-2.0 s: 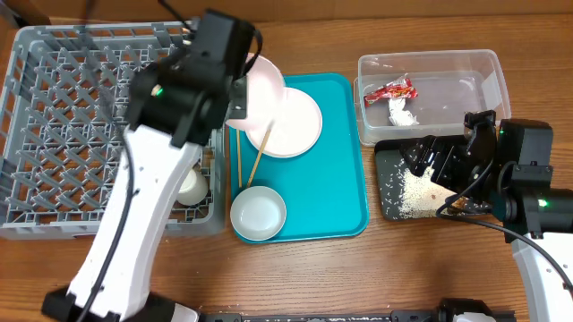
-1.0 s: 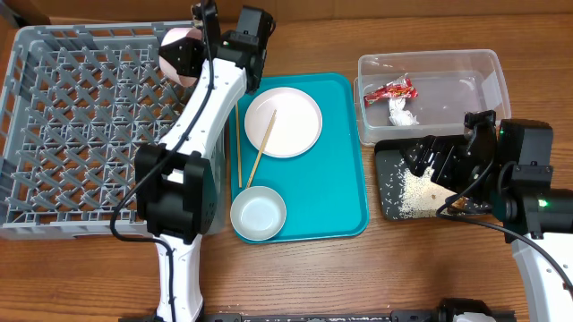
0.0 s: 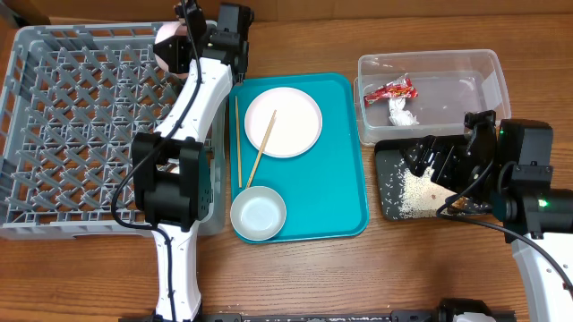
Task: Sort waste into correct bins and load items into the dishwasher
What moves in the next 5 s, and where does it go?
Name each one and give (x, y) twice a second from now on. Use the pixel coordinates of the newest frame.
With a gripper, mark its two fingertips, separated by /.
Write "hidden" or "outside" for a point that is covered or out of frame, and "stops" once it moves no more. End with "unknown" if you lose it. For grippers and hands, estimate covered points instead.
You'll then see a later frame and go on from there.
pink bowl: (172, 50) (166, 51) (177, 55) (191, 64) (196, 69) stops
grey-white bowl: (258, 213) (258, 213) (258, 213) (258, 213) (258, 213) (258, 213) (258, 213) (258, 213) (258, 213) (262, 192) (213, 151)
robot's left gripper: (155, 50)/(155, 50) (145, 51)/(145, 51) (155, 50)/(172, 53) (185, 46)/(203, 57) (223, 75)/(256, 81) (250, 142)/(283, 149) (234, 169)/(262, 183) (241, 181)/(263, 195) (244, 186)/(261, 197) (253, 188)/(253, 188) (226, 111)/(226, 111)

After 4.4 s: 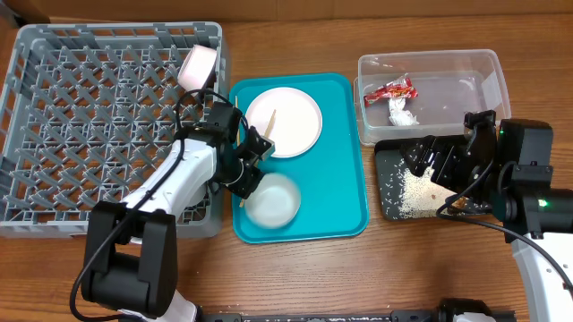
grey-white bowl: (272, 200) (223, 159) (174, 118) (152, 95) (173, 104) (188, 114) (194, 118) stops
wooden chopstick: (258, 158) (258, 158) (258, 158) (258, 158) (258, 158) (258, 158) (258, 158) (258, 158) (258, 158) (258, 155) (220, 132)
robot's left gripper: (254, 187)/(254, 187) (254, 142)/(255, 142) (118, 100)/(118, 100) (146, 87)/(146, 87) (174, 92)/(175, 92) (169, 98)/(194, 109) (223, 106)/(265, 113) (249, 167)/(284, 172) (251, 159)/(277, 163) (259, 167)/(259, 167) (249, 119)/(250, 119)

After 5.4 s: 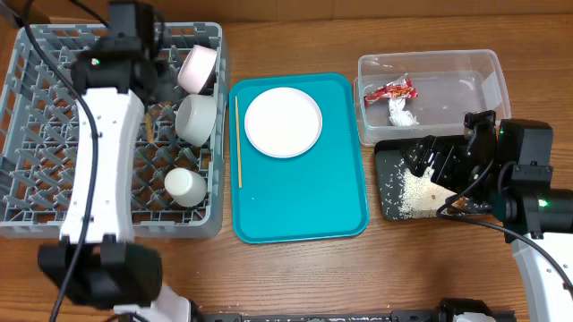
wooden chopstick: (143, 93) (158, 114) stops
pale pink plate: (283, 123) (283, 123) (283, 123) (283, 123) (283, 123) (283, 125) (282, 128) (287, 125) (293, 122) (297, 120) (292, 128)
robot's left gripper: (143, 89)/(144, 89) (132, 104)/(160, 104) (196, 84)/(246, 84) (240, 148)/(281, 141) (238, 149)/(277, 149) (234, 152)/(271, 156) (238, 149)/(274, 150) (250, 146)/(285, 146) (259, 135)/(295, 136) (235, 138)/(274, 134) (235, 155)/(271, 153)

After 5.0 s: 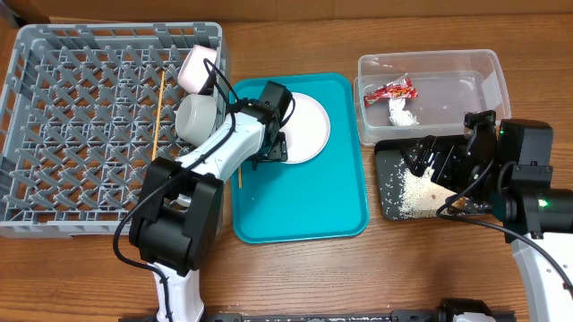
pale pink plate: (292, 128) (292, 128) (292, 128) (285, 132) (280, 134) (287, 137) (291, 130) (245, 40) (104, 21) (119, 37) hidden
robot's left gripper: (235, 155)/(271, 153) (242, 151)/(276, 151) (252, 142)/(283, 138) (255, 147)/(275, 142) (248, 143)/(276, 137) (252, 157)/(262, 154) (262, 150)/(262, 150) (196, 39)/(196, 39) (85, 41)/(85, 41) (104, 44)/(104, 44) (103, 48)/(134, 48)

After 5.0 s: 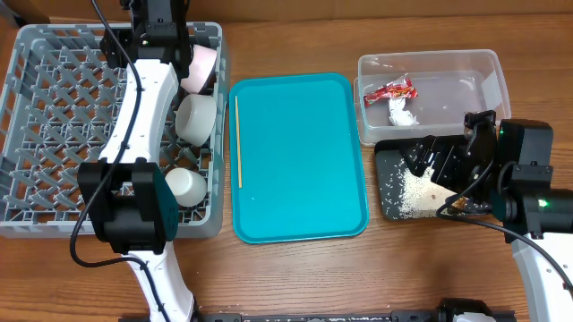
wooden chopstick: (238, 142) (238, 142) (238, 142) (238, 142) (238, 142) (238, 142) (240, 143) (246, 140) (252, 135) (246, 131) (194, 130)
robot's left gripper: (104, 48)/(136, 48) (167, 16)/(200, 20) (255, 122)/(282, 124) (241, 118)/(265, 116) (235, 125)/(259, 124) (231, 128)/(253, 126) (237, 119)/(260, 119) (240, 128)/(262, 128) (252, 129)/(253, 129) (256, 97)/(257, 97) (201, 87)/(201, 87)

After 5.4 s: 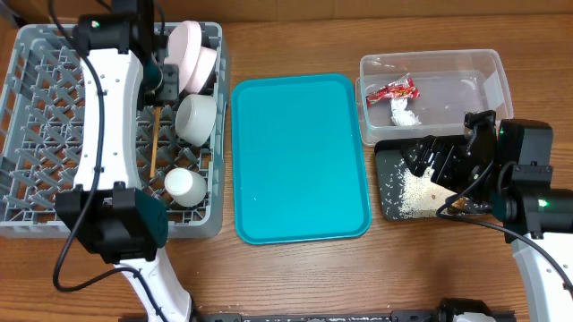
wooden chopstick: (156, 129) (159, 140) (155, 149) stops
robot's left gripper: (159, 102)/(159, 102) (138, 109)/(162, 112) (142, 110)/(166, 109) (109, 79)/(171, 75) (113, 78)/(174, 74) (113, 78)/(174, 74) (113, 78)/(174, 74) (113, 78)/(174, 74) (113, 78)/(174, 74) (113, 78)/(174, 74) (102, 72)/(166, 68)
robot's right gripper: (402, 150)/(436, 163) (402, 150)/(436, 163) (402, 150)/(436, 163) (402, 150)/(436, 163) (402, 150)/(436, 163) (431, 150)/(475, 160) (424, 171)/(470, 168) (412, 183)/(458, 176) stops

